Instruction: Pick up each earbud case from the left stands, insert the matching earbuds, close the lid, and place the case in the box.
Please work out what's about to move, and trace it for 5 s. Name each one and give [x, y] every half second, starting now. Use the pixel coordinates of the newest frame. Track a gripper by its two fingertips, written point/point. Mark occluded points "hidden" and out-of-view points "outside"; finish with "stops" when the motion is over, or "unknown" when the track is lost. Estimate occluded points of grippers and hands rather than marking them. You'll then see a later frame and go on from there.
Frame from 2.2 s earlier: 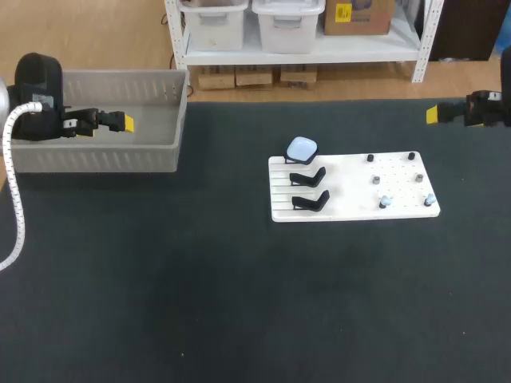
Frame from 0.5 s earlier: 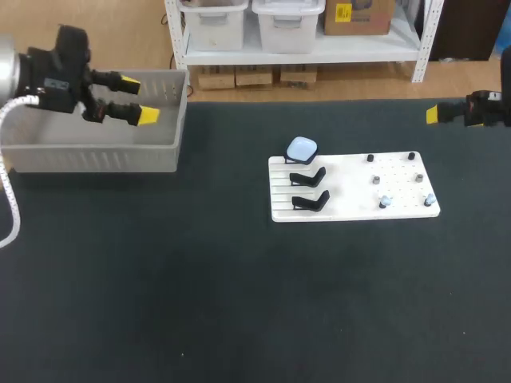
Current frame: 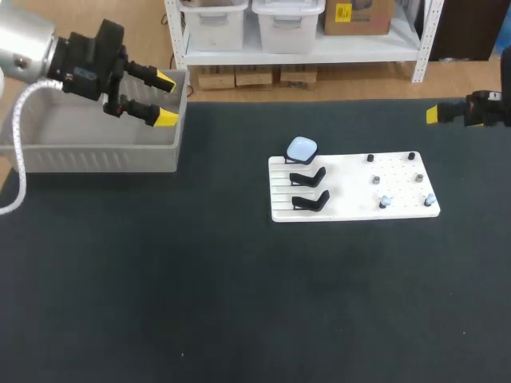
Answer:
robot's left gripper: [172, 88]/[175, 118] [178, 93]/[176, 121] [217, 102]/[215, 133] [250, 113]/[247, 143] [260, 121]/[257, 150] [270, 133]/[268, 156] [277, 140]/[276, 156] [285, 139]/[283, 155] [293, 140]/[290, 155] stops

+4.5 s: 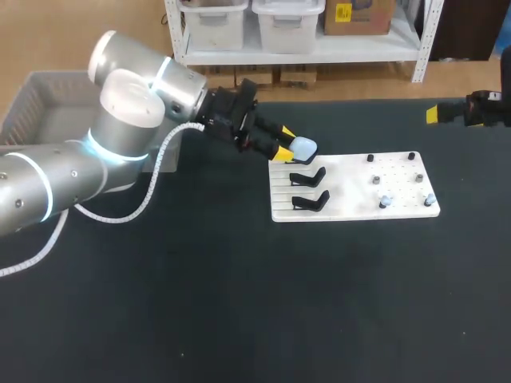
light blue earbud case: [302, 149] [302, 149] [302, 149] [302, 149] [302, 149] [301, 147] [297, 134] [293, 121] [292, 123] [294, 130] [295, 135]
robot's left gripper: [295, 141]/[292, 155] [295, 142]/[293, 155] [294, 145]/[293, 158] [295, 144]/[294, 156] [296, 144]/[295, 157] [299, 145]/[298, 157] [299, 145]/[299, 152] [291, 122]/[290, 130] [293, 121]/[291, 130] [291, 130]/[290, 139] [292, 134]/[292, 143]

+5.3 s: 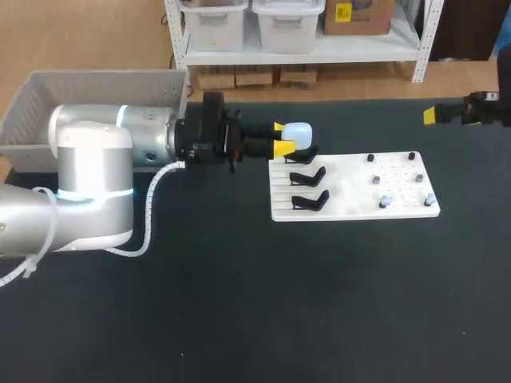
robot's right gripper: [427, 119]/[462, 120] [392, 134]/[424, 122] [339, 156]/[369, 140] [323, 161]/[353, 146] [310, 160]/[342, 147] [306, 154]/[340, 144] [303, 151]/[337, 141] [304, 148]/[339, 139] [305, 144]/[341, 136] [312, 122]/[349, 113] [366, 147]/[404, 128]

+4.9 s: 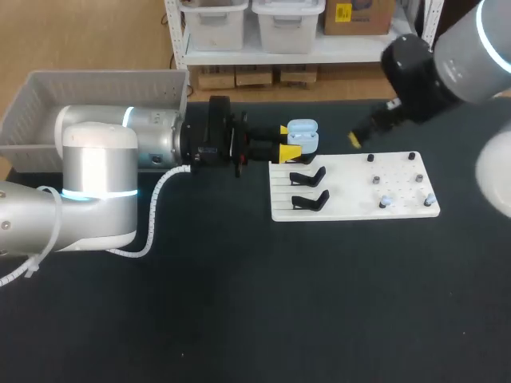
light blue earbud: [430, 199] [430, 199] [430, 199] [430, 199] [430, 199] [430, 199] [430, 199] [430, 199] [430, 199] [432, 199] [430, 187]
robot's right gripper: [352, 139]/[389, 120] [403, 166]/[448, 147] [419, 201]/[461, 181] [425, 208]/[449, 196] [422, 210]/[446, 199] [423, 205]/[443, 196] [424, 205]/[440, 197] [424, 205]/[438, 199] [424, 205]/[437, 199] [428, 204]/[436, 200] [424, 191]/[433, 187]

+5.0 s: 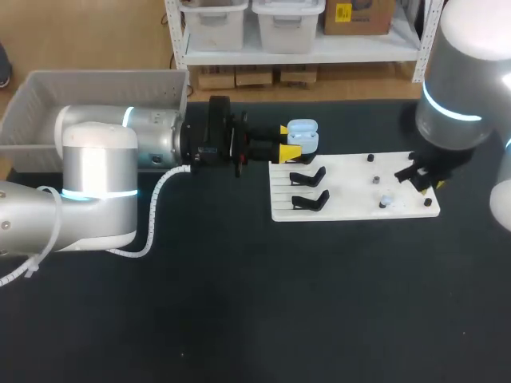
light blue earbud: [430, 187] [402, 158] [364, 148] [350, 137] [336, 126] [326, 125] [314, 125] [304, 124] [299, 125] [299, 128] [299, 130]
robot's right gripper: [424, 191]/[433, 187] [397, 161]/[406, 158] [360, 152]/[371, 149] [353, 147]/[364, 144] [332, 127]/[343, 128] [322, 128]/[332, 130] [316, 126]/[326, 128] [305, 123]/[315, 127] [299, 126]/[308, 130] [300, 128]/[308, 132] [300, 130]/[309, 133]

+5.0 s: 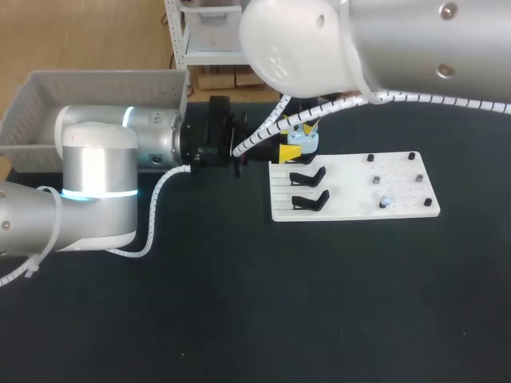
light blue earbud: [299, 130] [302, 131] [303, 133] [305, 136] [309, 138] stops
robot's right gripper: [300, 130]/[309, 133] [303, 130]/[311, 134] [304, 132]/[312, 136] [300, 128]/[315, 135] [318, 110]/[354, 126] [377, 138]/[417, 150] [384, 177]/[411, 183] [379, 192]/[404, 197] [382, 199]/[402, 204] [380, 201]/[397, 206] [380, 201]/[395, 205]

